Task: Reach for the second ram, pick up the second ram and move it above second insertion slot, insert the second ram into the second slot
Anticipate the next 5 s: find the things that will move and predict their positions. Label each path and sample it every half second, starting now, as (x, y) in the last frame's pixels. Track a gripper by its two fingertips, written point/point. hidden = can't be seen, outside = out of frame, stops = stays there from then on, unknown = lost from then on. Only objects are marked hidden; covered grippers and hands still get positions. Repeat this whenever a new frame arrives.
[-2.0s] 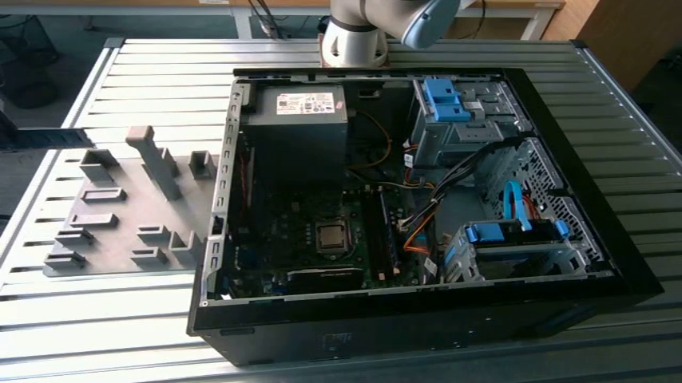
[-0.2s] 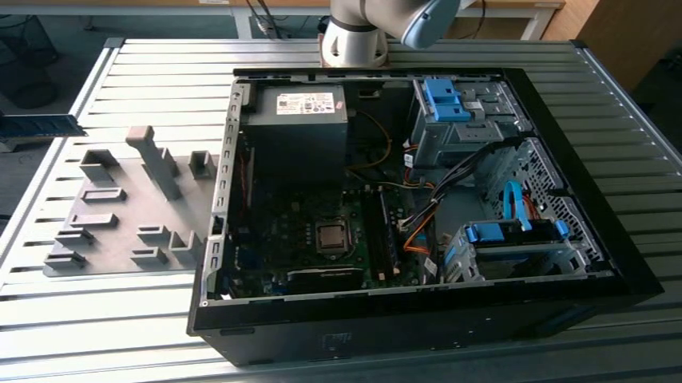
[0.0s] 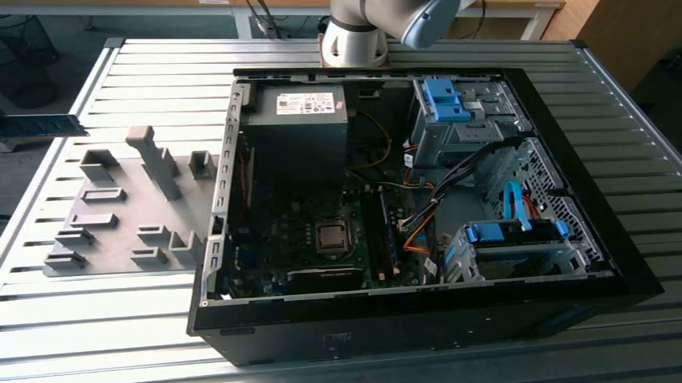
blue RAM stick: (1, 127) (5, 126) (8, 126) (12, 126) (15, 126) (18, 126) (21, 126) (25, 126) (30, 126) (35, 126) (37, 126)
gripper: outside (4, 138)/(2, 141) (9, 137)/(8, 140) (13, 137)/(11, 140) (15, 137)/(14, 140) (18, 137)/(16, 140) (20, 137)/(19, 140) (25, 137)/(23, 140) (29, 137)/(28, 140) (33, 137)/(32, 140) (36, 136)/(35, 139)

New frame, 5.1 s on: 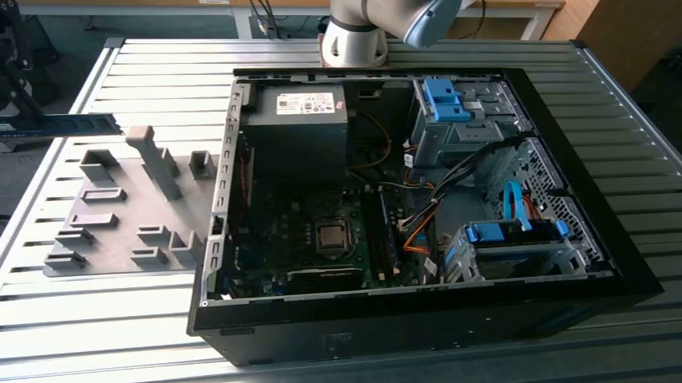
blue RAM stick: (37, 126) (39, 126) (41, 126) (44, 126) (47, 126) (49, 126) (51, 126) (53, 126) (56, 126) stops
gripper: (37, 136)/(35, 139) (39, 136)/(37, 139) (39, 136)/(38, 139) (42, 136)/(40, 139) (45, 136)/(43, 139) (46, 136)/(45, 139) (48, 136)/(47, 139) (50, 136)/(49, 139) (53, 136)/(52, 139) stops

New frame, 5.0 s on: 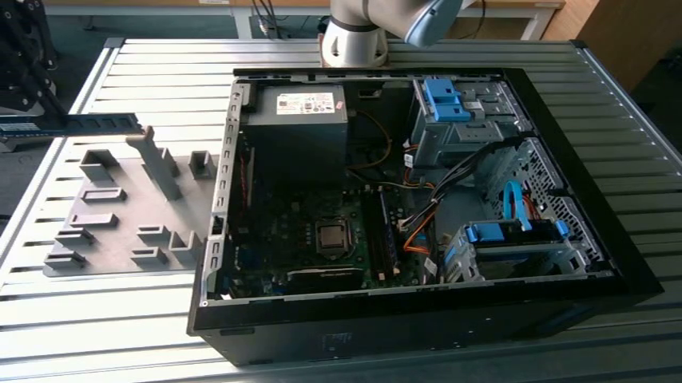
blue RAM stick: (61, 126) (64, 126) (66, 126) (68, 125) (71, 125) (74, 125) (87, 124) (105, 124) (120, 124) (136, 123) (144, 123)
gripper: (59, 136)/(57, 139) (61, 136)/(59, 138) (63, 135)/(61, 138) (64, 135)/(63, 138) (66, 135)/(65, 138) (70, 135)/(69, 138) (80, 135)/(78, 138) (98, 134)/(97, 137) (115, 134)/(114, 137) (128, 133)/(127, 136) (137, 133)/(136, 136)

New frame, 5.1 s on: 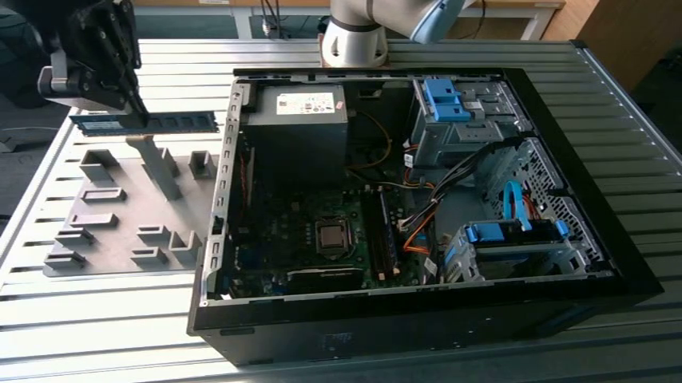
blue RAM stick: (146, 123) (152, 123) (153, 123) (154, 123) (157, 123) (164, 123) (174, 123) (186, 122) (188, 122) (190, 122) (193, 122)
gripper: (139, 133)/(138, 136) (146, 133)/(145, 136) (146, 133)/(145, 136) (146, 133)/(145, 136) (148, 133)/(147, 136) (156, 133)/(155, 136) (167, 132)/(167, 135) (178, 132)/(178, 135) (180, 132)/(179, 135) stops

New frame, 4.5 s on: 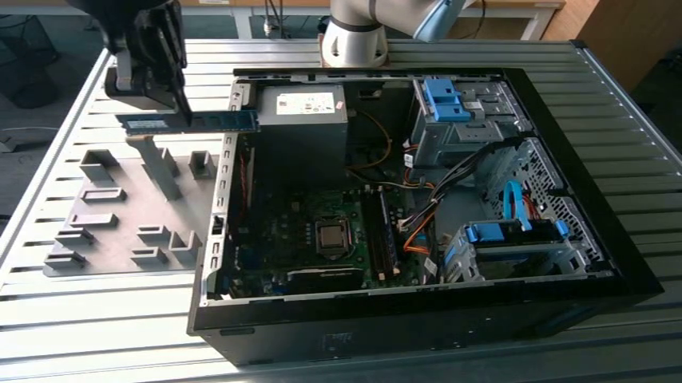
blue RAM stick: (190, 122) (193, 122) (200, 122) (208, 122) (215, 121) (223, 121) (236, 121) (252, 121) (275, 120) (297, 120) (319, 120)
gripper: (181, 132)/(180, 135) (184, 132)/(184, 135) (190, 131)/(189, 134) (198, 131)/(197, 134) (206, 131)/(205, 134) (213, 131)/(213, 133) (225, 130)/(224, 133) (241, 130)/(241, 132) (263, 129)/(263, 132) (286, 129)/(286, 131) (308, 129)/(308, 131)

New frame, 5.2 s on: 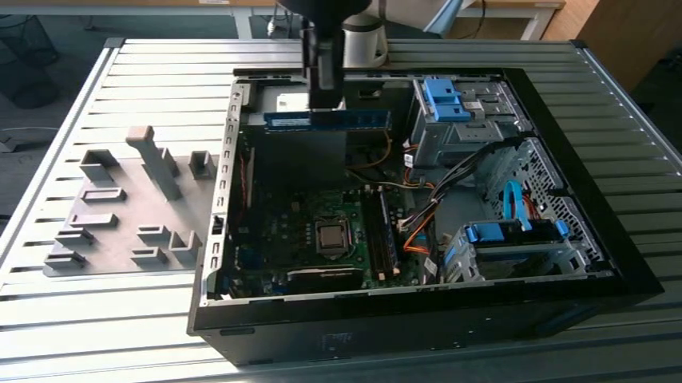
blue RAM stick: (328, 120) (337, 120) (342, 120) (342, 121) (342, 121) (342, 121) (342, 122) stops
gripper: (317, 129)/(317, 131) (332, 129)/(332, 131) stops

